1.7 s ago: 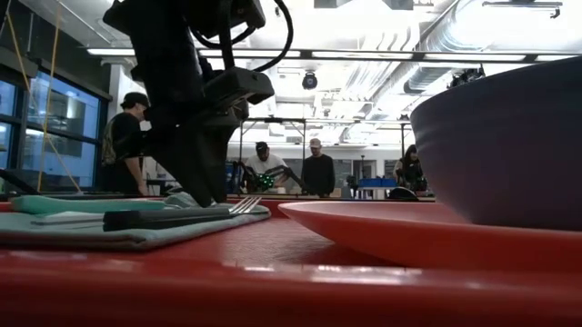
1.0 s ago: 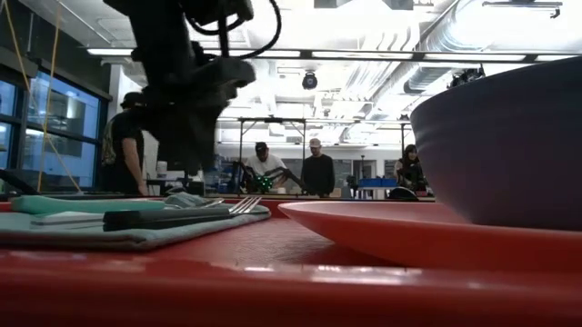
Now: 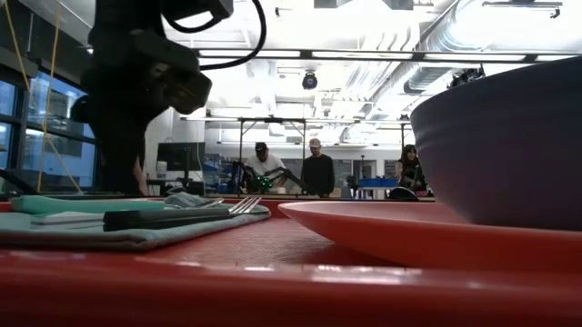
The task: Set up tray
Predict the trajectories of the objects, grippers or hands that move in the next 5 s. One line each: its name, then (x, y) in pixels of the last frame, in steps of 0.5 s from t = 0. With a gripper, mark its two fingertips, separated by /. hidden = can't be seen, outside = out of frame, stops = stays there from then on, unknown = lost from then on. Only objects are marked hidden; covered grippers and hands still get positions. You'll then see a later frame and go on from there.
teal-handled spoon: (113, 204) (113, 204) (114, 205) (121, 206) (132, 206) (139, 206) (141, 206) (143, 206) (144, 207) (148, 208) (152, 208)
white-handled fork: (145, 215) (145, 215) (148, 215) (158, 216) (169, 215) (175, 215) stops
black-handled knife: (166, 218) (166, 218) (170, 218) (191, 220) (201, 219) (206, 219) stops
folded light blue napkin: (123, 226) (123, 226) (124, 227) (132, 230) (140, 228) (144, 228) stops
red tray: (282, 259) (282, 259) (285, 260) (296, 264) (299, 261) stops
coral plate: (459, 233) (459, 233) (465, 233) (487, 234) (490, 232) stops
purple bowl: (514, 145) (514, 145) (517, 146) (532, 147) stops
robot's left gripper: (123, 178)/(124, 178) (64, 188)/(64, 188) (29, 198)/(29, 198) (40, 206)/(40, 206) (49, 204)/(50, 204) (81, 188)/(82, 187) (77, 198)/(77, 198) (86, 200)/(86, 200) (109, 195)/(109, 195) (134, 193)/(135, 193) (138, 200)/(138, 200)

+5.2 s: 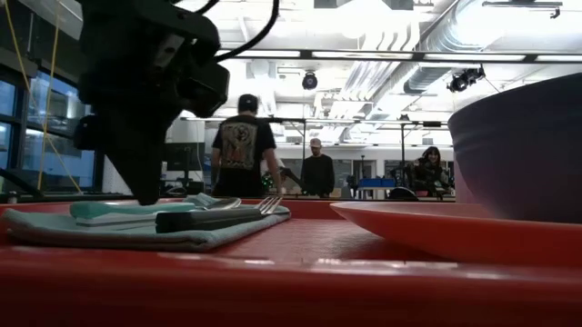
white-handled fork: (178, 215) (178, 215) (178, 215) (180, 215) (219, 191) (220, 194) (208, 205) (196, 215) stops
robot's left gripper: (151, 199)/(151, 199) (190, 207)/(190, 206) (249, 191)/(250, 190) (261, 202)/(262, 202) (264, 209)/(265, 208) (281, 185)/(282, 184) (225, 160)/(227, 160) (170, 97)/(171, 98) (120, 74)/(121, 73) (110, 58)/(110, 57) (98, 31)/(97, 30)

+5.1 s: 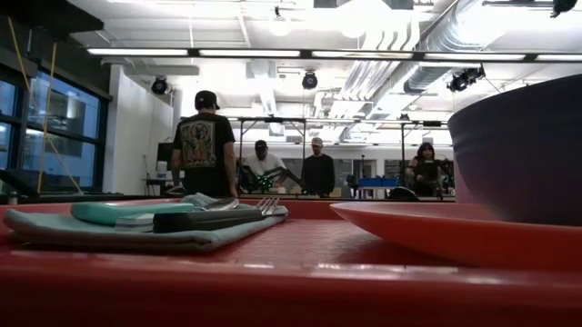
robot's left gripper: (103, 27)/(101, 25) (132, 21)/(130, 18) (134, 33)/(132, 30) (144, 56)/(142, 54) (148, 78)/(147, 78) (146, 46)/(145, 46) (160, 57)/(159, 57) (167, 79)/(165, 79) (152, 107)/(149, 108) (143, 128)/(139, 130) (143, 133)/(140, 135)
robot's right gripper: outside outside outside outside/(462, 7) outside/(463, 5) outside outside/(466, 11) (471, 15)/(450, 38) (468, 81)/(448, 96) (466, 101)/(449, 116) (466, 101)/(449, 116)

